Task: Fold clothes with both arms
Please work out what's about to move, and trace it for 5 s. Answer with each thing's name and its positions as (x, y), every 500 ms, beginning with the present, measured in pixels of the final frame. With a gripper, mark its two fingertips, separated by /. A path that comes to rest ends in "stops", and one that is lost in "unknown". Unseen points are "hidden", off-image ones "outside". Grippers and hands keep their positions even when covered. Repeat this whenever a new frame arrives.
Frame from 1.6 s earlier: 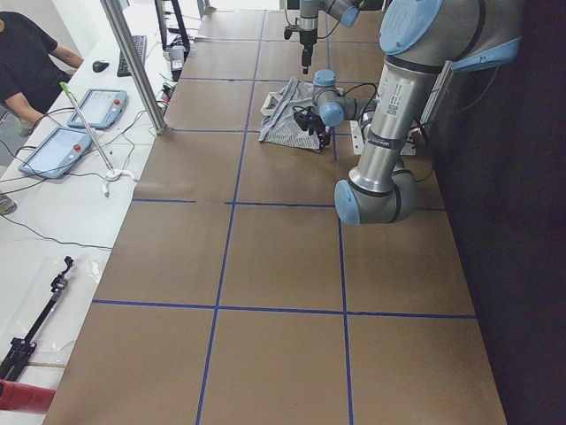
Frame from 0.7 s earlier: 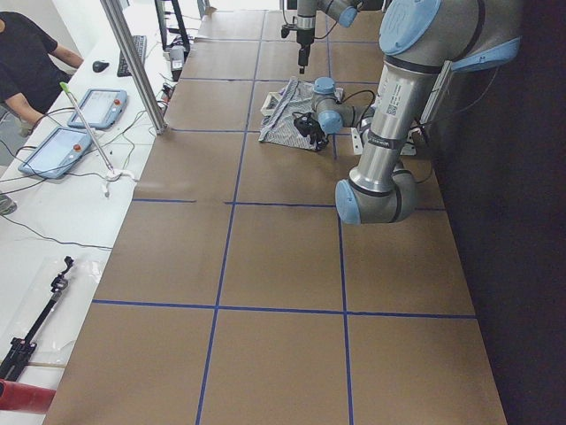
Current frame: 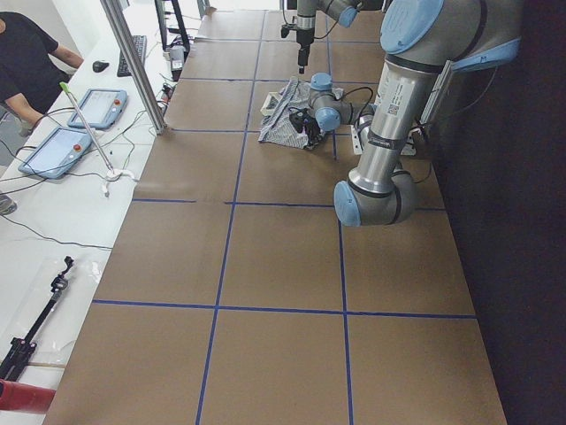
striped shirt: (292, 116) (283, 123) (274, 130) (266, 136) (261, 138) stops
robot's left gripper: (310, 146)/(310, 146) (285, 154)/(285, 154) (246, 154)/(246, 153) (213, 143)/(213, 142) (200, 146)/(200, 140) (200, 155)/(203, 140) (219, 161)/(222, 144) (240, 155)/(243, 137) (245, 150)/(249, 131) stops
robot's right gripper: (302, 75)/(305, 67) (301, 74)/(304, 67) (297, 74)/(301, 66) (295, 74)/(299, 66) (292, 77)/(296, 69) (288, 81)/(291, 72) (284, 96)/(284, 85) (289, 115)/(288, 102) (298, 126)/(295, 112) (302, 127)/(299, 112) (304, 126)/(301, 110)

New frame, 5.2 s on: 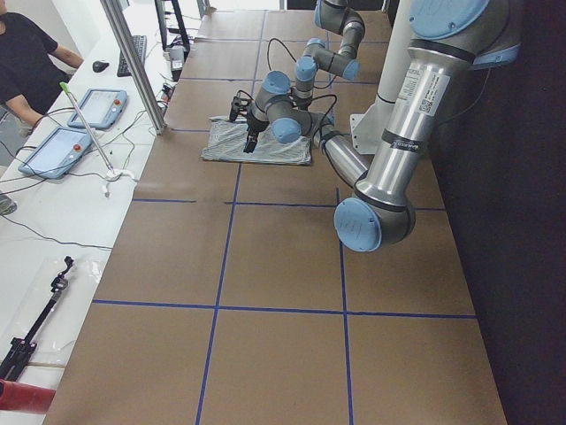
robot's right gripper: (304, 126)/(300, 110) (303, 125)/(299, 110) (302, 124)/(298, 108) (298, 117)/(295, 102) (297, 109)/(294, 94) (289, 113)/(285, 99) (285, 120)/(280, 106) (287, 120)/(282, 106) stops

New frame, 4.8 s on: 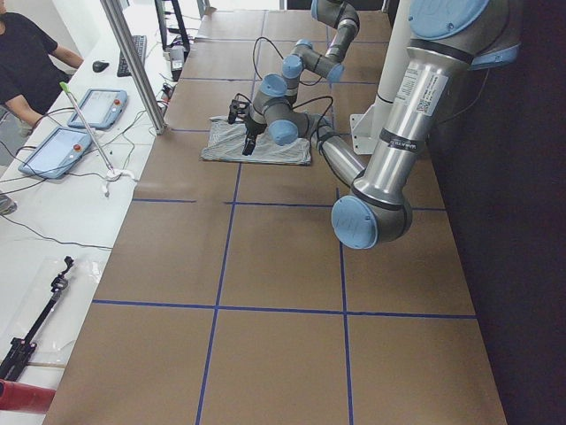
robot's right gripper: (289, 123)/(284, 109) (289, 123)/(284, 109) (289, 122)/(284, 107) (287, 120)/(283, 105) (285, 115)/(281, 100) (283, 108)/(280, 94) (263, 112)/(260, 97) (252, 118)/(250, 103) (252, 116)/(250, 102) (245, 106)/(243, 92) (247, 104)/(245, 92)

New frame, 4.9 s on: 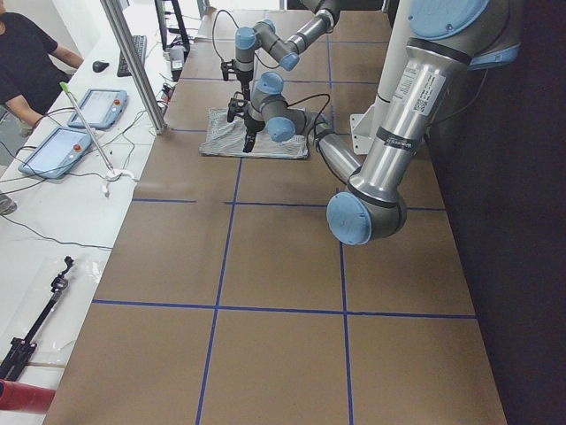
robot's left gripper: (245, 152)/(249, 134) (267, 155)/(263, 136) (293, 157)/(282, 143) (303, 163)/(292, 151) (306, 161)/(294, 150) (305, 160)/(296, 151) (301, 157)/(300, 156) (301, 154)/(301, 154) (298, 152)/(298, 151) stops
robot's right gripper: (246, 105)/(243, 92) (256, 98)/(255, 87) (267, 90)/(267, 81) (268, 90)/(268, 81) (267, 89)/(267, 80) (267, 89)/(267, 80) (266, 89)/(267, 80) (267, 90)/(269, 81) (279, 102)/(288, 94) (291, 116)/(303, 109) (294, 122)/(306, 114)

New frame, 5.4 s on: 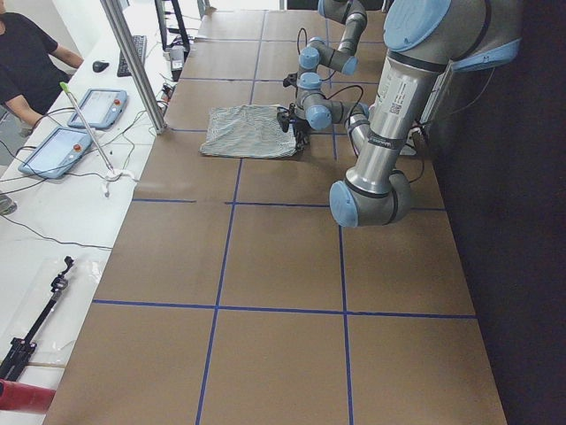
striped shirt: (253, 132) (253, 132) (253, 131) (253, 131) (253, 131) (254, 130) (268, 134) (272, 136) (273, 138) (274, 140) (269, 141)
robot's left gripper: (298, 150)/(298, 149) (298, 149)/(298, 149) (298, 149)/(298, 149) (298, 148)/(298, 147) (298, 148)/(298, 147) (299, 143)/(299, 143) (318, 137)/(317, 137) (332, 139)/(332, 138) (323, 150)/(323, 150) (318, 147)/(317, 146) (298, 147)/(297, 146)
robot's right gripper: (294, 122)/(307, 114) (297, 122)/(305, 117) (297, 122)/(305, 117) (297, 122)/(305, 118) (300, 120)/(301, 120) (300, 120)/(300, 119) (305, 115)/(305, 115) (316, 114)/(316, 114) (314, 111)/(314, 111) (307, 112)/(307, 112) (287, 114)/(288, 114)

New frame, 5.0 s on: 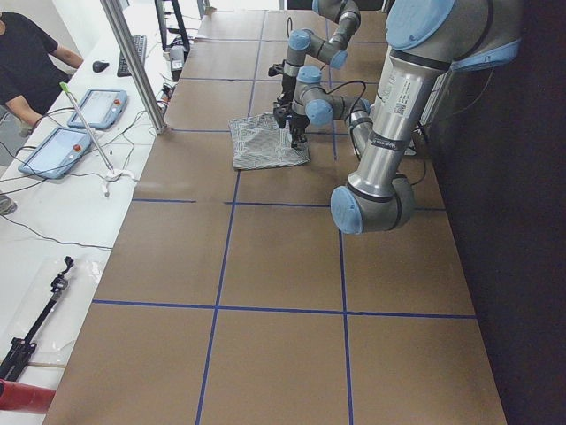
robot's left gripper: (294, 147)/(293, 147) (235, 164)/(234, 157) (226, 169)/(224, 152) (215, 170)/(215, 152) (184, 195)/(190, 175) (192, 239)/(205, 216) (211, 281)/(227, 254) (230, 313)/(242, 283) (240, 319)/(251, 288) (244, 320)/(256, 290) (244, 320)/(256, 290)
robot's right gripper: (284, 115)/(284, 115) (235, 120)/(238, 119) (221, 115)/(230, 110) (212, 98)/(220, 89) (217, 50)/(218, 41) (242, 5)/outside outside outside (270, 4)/outside (272, 9)/(272, 3) (275, 12)/(275, 5)

